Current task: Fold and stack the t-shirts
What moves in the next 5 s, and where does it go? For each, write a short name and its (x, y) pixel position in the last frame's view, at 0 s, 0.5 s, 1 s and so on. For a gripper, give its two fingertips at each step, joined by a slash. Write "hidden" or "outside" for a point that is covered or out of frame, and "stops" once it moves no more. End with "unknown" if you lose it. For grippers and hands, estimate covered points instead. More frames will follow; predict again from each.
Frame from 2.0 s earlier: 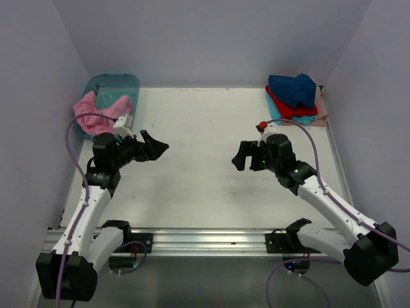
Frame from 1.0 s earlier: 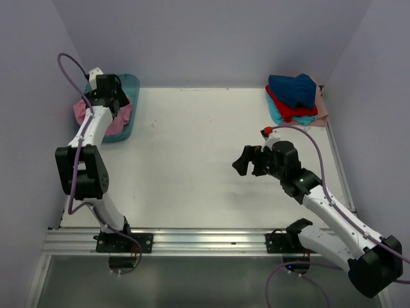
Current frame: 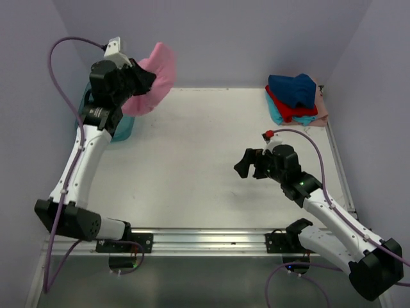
pink t-shirt: (151, 81) (173, 123) (190, 167) (196, 183) (196, 184) (222, 172) (264, 166) (277, 176) (278, 177) (275, 176) (258, 170)
robot's left gripper: (152, 76)/(153, 75) (198, 150)/(198, 150) (164, 177)/(179, 169) (158, 178)/(176, 170) (155, 178)/(173, 170) (162, 188)/(180, 182) (181, 165)/(196, 163) (222, 178)/(237, 180) (226, 164)/(244, 163) (240, 168)/(240, 168) (220, 142)/(220, 142)
robot's right gripper: (235, 166)/(254, 164) (263, 151)/(285, 156) (256, 158)/(278, 161) (219, 158)/(237, 156) (210, 160)/(212, 160) (235, 145)/(235, 145) (279, 132)/(280, 132) (273, 137)/(273, 137) (270, 140)/(270, 140) (271, 143)/(271, 143) (270, 148)/(270, 148)

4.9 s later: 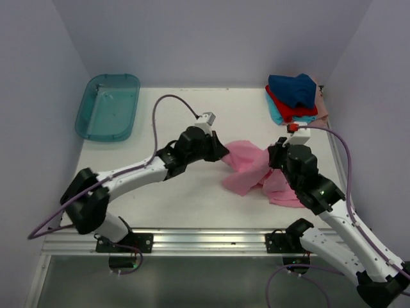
pink t-shirt: (264, 173) (233, 157) (217, 148) (213, 150) (198, 149) (190, 140) (202, 135) (216, 109) (214, 115) (212, 169) (209, 169)
robot's left gripper: (228, 151)/(228, 151) (178, 127)/(179, 127) (131, 118)/(131, 118) (124, 117)/(124, 117) (114, 121)/(114, 120) (106, 97)/(106, 97) (138, 83)/(138, 83) (157, 64)/(157, 64) (129, 80)/(129, 80) (154, 164)/(154, 164) (138, 164)/(159, 157)
robot's right gripper: (270, 147)/(271, 147) (271, 148)/(271, 148) (298, 144)/(298, 144) (309, 135)/(309, 135) (269, 135)/(269, 135) (276, 106)/(276, 106) (287, 90)/(287, 90) (252, 79)/(252, 79) (278, 87)/(278, 87) (254, 155)/(254, 155) (252, 160)/(274, 160)

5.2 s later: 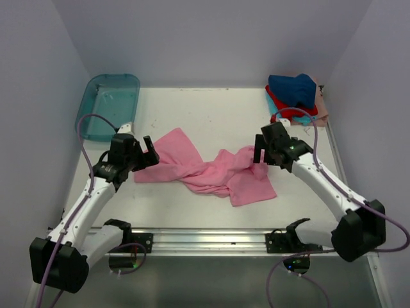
robot's left gripper: (137, 163)/(158, 156) (138, 162)/(159, 155) (137, 162)/(158, 156) (137, 164)/(158, 157) (136, 165)/(157, 158) (143, 170)/(154, 167) (139, 189)/(153, 182) (136, 191)/(151, 182) (142, 174)/(145, 172) (153, 156)/(154, 156) (165, 148)/(165, 148)
robot's right gripper: (259, 158)/(283, 160) (266, 183)/(284, 189) (266, 186)/(278, 191) (270, 193)/(280, 198) (271, 192)/(275, 194) (269, 185)/(269, 185) (269, 172)/(269, 172) (268, 174)/(268, 174) stops

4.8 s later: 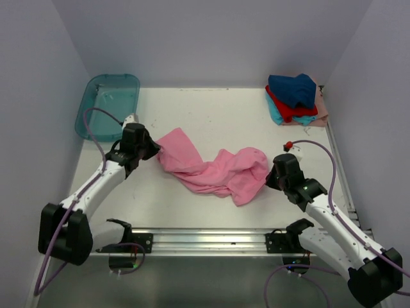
pink t-shirt: (213, 169) (216, 166) (217, 162) (216, 162) (216, 162) (216, 162) (216, 162) (216, 162) (216, 162) (211, 160) (206, 155)
robot's left gripper: (159, 147)/(159, 147) (173, 126)/(173, 125) (176, 121)/(179, 117) (166, 109)/(176, 103) (166, 129)/(175, 124) (168, 127)/(174, 123) (167, 125)/(172, 122) (170, 124)/(171, 123) (171, 124)/(171, 124) (148, 107)/(148, 107) (110, 101)/(110, 101)
robot's right gripper: (267, 177)/(267, 177) (268, 178)/(268, 178) (267, 179)/(267, 179) (266, 183)/(266, 183) (266, 183)/(266, 183) (266, 184)/(266, 184) (266, 184)/(266, 184) (266, 184)/(266, 184) (266, 184)/(266, 184) (272, 165)/(272, 165) (312, 119)/(312, 119)

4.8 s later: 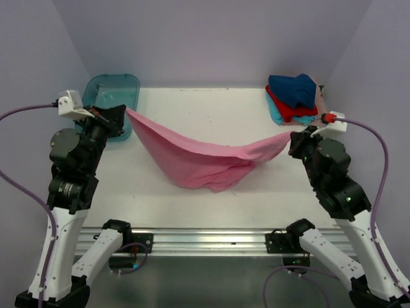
pink t-shirt: (202, 156) (215, 152) (213, 149) (212, 147) (213, 156) (216, 185) (214, 182) (211, 169) (207, 161) (203, 158) (202, 159)
robot's left gripper: (123, 104)/(123, 104) (35, 117)/(35, 117) (120, 48)/(120, 48) (113, 62)/(113, 62) outside (132, 101)/(132, 101) (148, 120)/(148, 120) (140, 111)/(140, 111) (141, 88)/(141, 88) (130, 94)/(149, 87) (150, 137)/(163, 133)
robot's right gripper: (293, 132)/(293, 132) (402, 120)/(402, 120) (326, 51)/(326, 51) (309, 80)/(309, 80) (406, 149)/(406, 149) (284, 83)/(284, 83) (255, 101)/(255, 101) (250, 90)/(250, 90) (248, 69)/(249, 69) (247, 98)/(261, 98) (254, 136)/(254, 136)

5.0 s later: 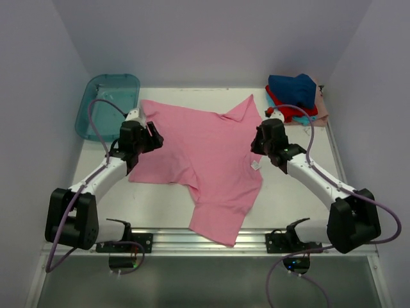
robot's left gripper: (150, 141)/(163, 138) (155, 152)/(164, 149) (160, 161)/(160, 161) (156, 168)/(156, 168) (152, 174)/(152, 174) (148, 174)/(148, 174) (143, 147)/(145, 146) (152, 180)/(163, 176) (152, 179)/(163, 175) (151, 179)/(163, 175) (149, 180)/(160, 176)
robot's right gripper: (253, 144)/(253, 144) (251, 155)/(251, 155) (250, 151)/(250, 151) (257, 149)/(257, 149) (267, 137)/(267, 137) (260, 132)/(260, 132) (262, 134)/(263, 134) (252, 200)/(264, 201) (259, 233)/(269, 231) (253, 227)/(262, 226) (256, 224)/(256, 224)

